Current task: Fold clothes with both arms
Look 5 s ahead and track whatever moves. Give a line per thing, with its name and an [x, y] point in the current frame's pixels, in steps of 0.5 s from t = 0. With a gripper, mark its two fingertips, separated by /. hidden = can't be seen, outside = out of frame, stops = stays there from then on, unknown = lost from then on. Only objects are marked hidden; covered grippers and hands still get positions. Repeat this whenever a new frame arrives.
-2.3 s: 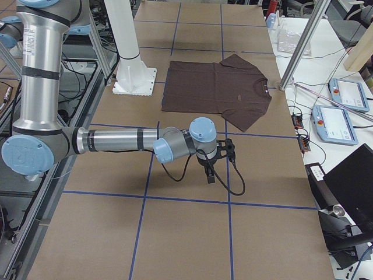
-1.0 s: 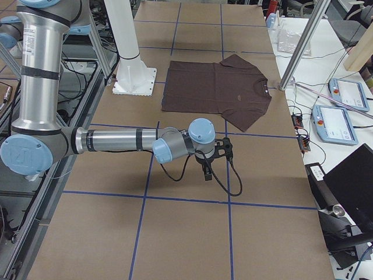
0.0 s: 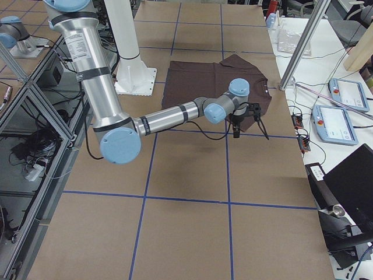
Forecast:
robot's left gripper: outside outside outside outside outside outside outside outside outside/[213, 1] [224, 20]/[222, 24] [230, 33]/[231, 38]
robot's right gripper: [241, 118]/[241, 131] [248, 117]/[245, 129] [247, 122]/[244, 132] [245, 126]/[242, 134] [245, 127]/[243, 132] [245, 123]/[245, 123] [244, 103]/[244, 103] [242, 100]/[242, 100] [241, 92]/[239, 98] [233, 86]/[228, 97] [231, 87]/[227, 99]

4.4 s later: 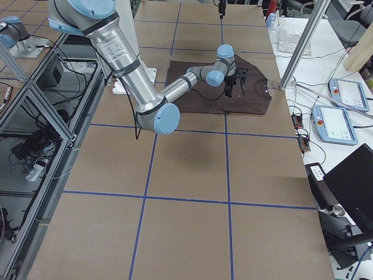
robot's left gripper: [222, 15]/[220, 18] [229, 29]/[229, 33] [232, 44]/[233, 50] [234, 50]/[235, 55] [234, 52]/[235, 57] [234, 54]/[235, 56] [236, 55]/[236, 55] [237, 62]/[237, 63] [238, 67]/[238, 67] [237, 69]/[237, 69] [236, 69]/[237, 70]

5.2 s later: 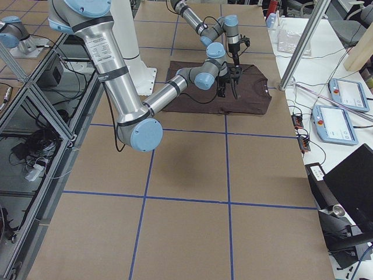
robot's left gripper: [234, 66]/[235, 69] [218, 56]/[219, 58] [215, 53]/[217, 54] [215, 52]/[217, 54] [215, 52]/[217, 54] [215, 52]/[217, 54] [214, 52]/[216, 54] [195, 51]/[197, 53] [179, 57]/[181, 60] [172, 60]/[174, 63] [170, 61]/[172, 64]
robot's right gripper: [224, 83]/[219, 96] [193, 88]/[185, 99] [171, 98]/[163, 107] [165, 103]/[157, 111] [169, 105]/[162, 112] [169, 106]/[163, 112] [166, 109]/[166, 109] [165, 106]/[165, 106] stops

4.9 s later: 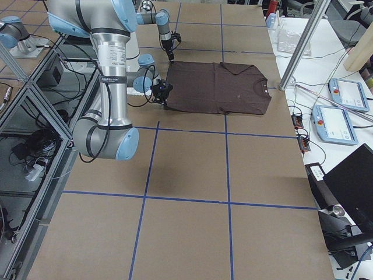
dark brown T-shirt: [218, 88] [217, 87] [216, 87] [206, 85] [211, 85] [217, 85] [224, 87] [228, 88] stops
robot's left gripper: [170, 61]/[172, 64] [171, 62]/[172, 63] [169, 58]/[169, 58] [163, 51]/[163, 51] [189, 50]/[189, 50] [217, 52]/[217, 52] [230, 55]/[230, 55] [236, 57]/[236, 57] stops
robot's right gripper: [165, 105]/[165, 106] [166, 106]/[165, 106] [164, 104]/[164, 104] [158, 96]/[157, 96] [185, 90]/[185, 90] [220, 96]/[220, 97] [242, 102]/[242, 103] [248, 104]/[248, 104] [250, 105]/[250, 105] [248, 99]/[243, 104] [221, 97]/[212, 106]

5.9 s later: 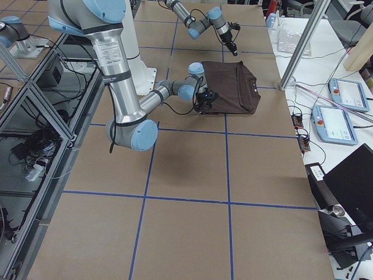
dark brown T-shirt: [230, 88] [227, 89] [218, 91] [200, 96] [190, 99] [190, 99] [190, 99] [191, 98] [191, 97] [200, 93] [216, 87]
robot's left gripper: [235, 55]/[236, 56] [235, 55]/[236, 56] [235, 55]/[236, 56] [227, 57]/[229, 57] [211, 55]/[212, 55] [196, 62]/[198, 64] [193, 66]/[195, 68] [193, 68]/[194, 69] [196, 65]/[196, 65] [219, 59]/[219, 59] [247, 62]/[247, 62]
robot's right gripper: [210, 108]/[203, 114] [206, 111]/[206, 112] [186, 102]/[186, 102] [151, 96]/[150, 97] [163, 88]/[153, 95] [180, 88]/[170, 97] [182, 90]/[172, 99] [182, 91]/[172, 100] [183, 91]/[173, 100] [188, 89]/[178, 99] [196, 82]/[185, 92]

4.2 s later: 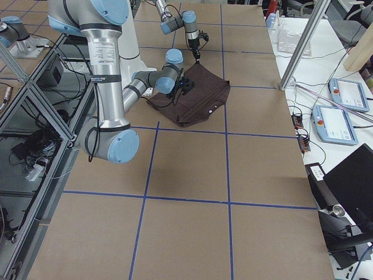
dark brown T-shirt: [192, 96] [208, 90] [219, 86] stops
robot's left gripper: [203, 62]/[203, 62] [235, 58]/[235, 58] [249, 62]/[251, 63] [233, 45]/[236, 47] [228, 40]/[230, 41] stops
robot's right gripper: [185, 90]/[175, 99] [191, 88]/[180, 97] [201, 80]/[191, 90] [202, 80]/[194, 89] [191, 82]/[188, 92] [189, 85]/[188, 93] [188, 90]/[188, 90] [187, 93]/[187, 93] [187, 91]/[186, 97] [190, 87]/[184, 97] [190, 91]/[182, 98]

